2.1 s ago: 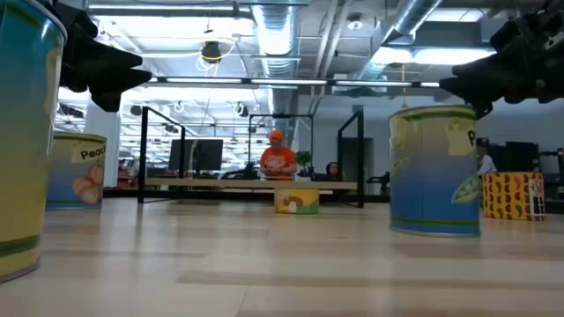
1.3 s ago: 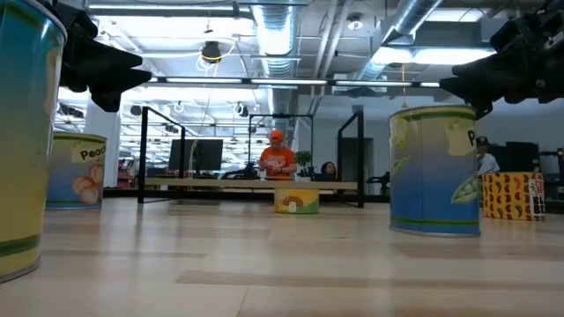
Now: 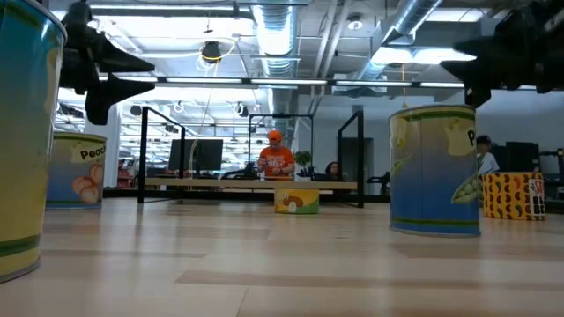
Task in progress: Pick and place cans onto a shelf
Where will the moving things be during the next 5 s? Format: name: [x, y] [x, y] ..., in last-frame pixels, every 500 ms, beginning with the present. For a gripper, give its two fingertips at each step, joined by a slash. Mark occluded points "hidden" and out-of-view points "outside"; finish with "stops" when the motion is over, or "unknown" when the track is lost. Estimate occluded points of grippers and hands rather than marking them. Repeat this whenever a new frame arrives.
robot's left gripper: [154, 88]/[155, 73] [152, 93]/[155, 76] [150, 45]/[150, 28] [157, 47]/[159, 33] [170, 59]/[173, 45] [167, 73]/[170, 61] [151, 93]/[156, 81] [149, 95]/[155, 83] [149, 95]/[155, 83] [145, 99]/[151, 88] [143, 101]/[148, 91]
robot's right gripper: [456, 40]/[441, 59] [456, 9]/[442, 33] outside/[455, 6] outside/[434, 1] outside/[407, 0] [422, 6]/[419, 28] [428, 29]/[427, 49] [435, 79]/[437, 90] [419, 92]/[419, 99] [397, 72]/[394, 84] [408, 88]/[400, 111]

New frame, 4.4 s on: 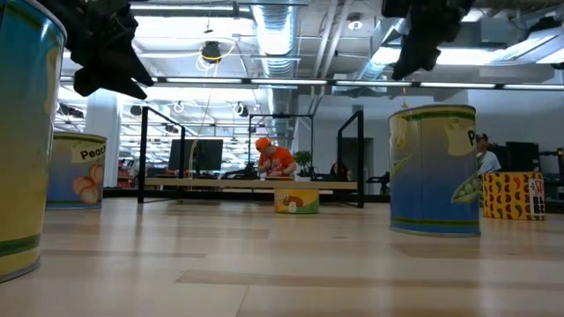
blue peas can: [434, 171] [434, 171] [434, 171] [415, 168] [374, 145] [293, 68] [267, 98] [241, 129] [241, 146] [248, 150] [251, 153]
robot's right gripper: [396, 70]/[394, 80] [400, 87]/[395, 108] [446, 110]/[429, 136] [428, 136]/[429, 156] [376, 118]/[376, 119] [307, 47]/[307, 47] [267, 55]/[267, 55] [253, 110]/[253, 110] [253, 124]/[253, 124] [259, 127]/[260, 127] [258, 126]/[261, 128]

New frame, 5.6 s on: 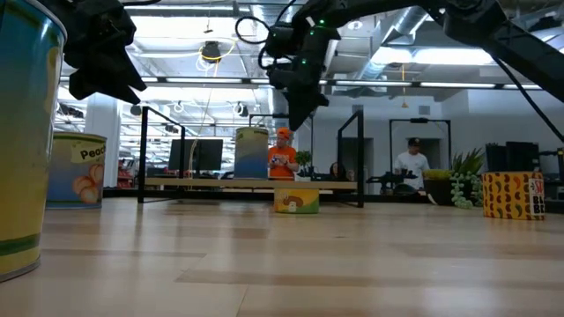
blue peas can: [251, 153] [239, 155] [219, 157] [219, 157] [219, 157] [219, 157] [219, 157] [219, 157] [219, 157] [218, 157] [211, 156]
robot's right gripper: [291, 129]/[294, 130] [265, 143]/[267, 143] [257, 134]/[260, 135] [224, 80]/[226, 81] [228, 84]/[231, 86] [237, 130]/[240, 131] [246, 141]/[249, 141] [237, 134]/[238, 135] [242, 140]/[243, 140] [233, 140]/[234, 141] [220, 135]/[222, 135]

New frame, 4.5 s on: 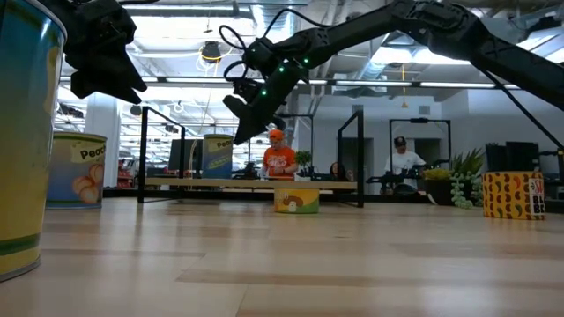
blue peas can: [218, 157] [211, 156] [204, 156] [202, 156] [202, 156] [202, 156] [191, 154] stops
robot's left gripper: [141, 102]/[145, 91] [141, 102]/[145, 91] [140, 102]/[145, 91] [141, 102]/[145, 91] [141, 102]/[145, 91] [141, 102]/[145, 91] [146, 97]/[151, 85] [173, 62]/[180, 56] [222, 86]/[229, 84] [233, 120]/[237, 122] [220, 135]/[223, 140]
robot's right gripper: [233, 140]/[234, 141] [220, 135]/[222, 135] [225, 136]/[226, 136] [228, 131]/[229, 132] [222, 132]/[223, 133] [219, 131]/[220, 132] [208, 123]/[209, 124] [252, 25]/[254, 27] [323, 4]/[324, 6] [340, 5]/[342, 6] [340, 5]/[342, 6]

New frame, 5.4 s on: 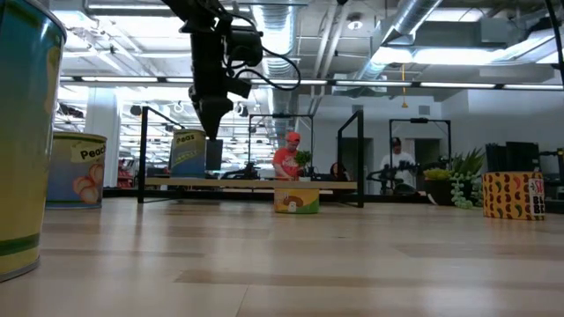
peaches can: [72, 171] [72, 171] [72, 171] [72, 171] [72, 171] [73, 171] [76, 171] [124, 133] [210, 115] [233, 140] [232, 150]
robot's left gripper: [209, 137]/[212, 142] [230, 120]/[234, 123] [200, 56]/[199, 49] [89, 59]/[90, 50] [80, 119]/[78, 115] [79, 133]/[75, 133] [75, 146]/[71, 149] [113, 97]/[113, 97] [213, 83]/[213, 83] [236, 120]/[236, 120] [232, 128]/[232, 128]
robot's right gripper: [340, 5]/[342, 6] [340, 5]/[342, 6] [341, 2]/[341, 4] [424, 24]/[424, 26] [426, 66]/[426, 67] [420, 73]/[420, 74] [420, 73]/[421, 74] [422, 74]/[423, 75] [431, 75]/[432, 76] stops

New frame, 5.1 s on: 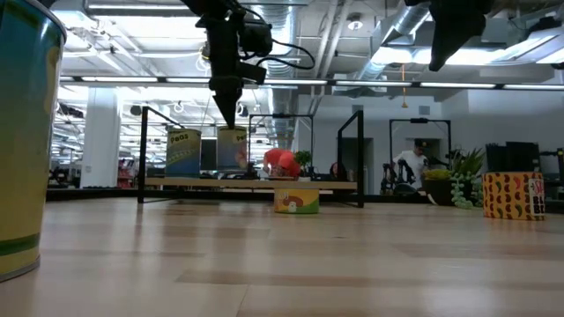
peaches can: [232, 151] [233, 151] [233, 151] [230, 153] [231, 155] [231, 156] [226, 156] [215, 157] [206, 158] [202, 158] [199, 158]
robot's left gripper: [232, 128]/[232, 128] [235, 128]/[235, 128] [230, 129]/[230, 129] [230, 129]/[229, 129] [247, 111]/[247, 109] [250, 134]/[247, 134] [245, 142]/[244, 143] [232, 145]/[232, 145] [221, 147]/[220, 147] [226, 140]/[226, 140] [215, 87]/[215, 86]
robot's right gripper: [434, 71]/[435, 72] [434, 71]/[435, 72] [434, 71]/[435, 72] [434, 71]/[435, 72] [434, 71]/[435, 72] [434, 71]/[435, 72] [434, 71]/[435, 72] [434, 71]/[435, 72] [434, 71]/[435, 72] [434, 71]/[435, 72] [452, 77]/[453, 77]

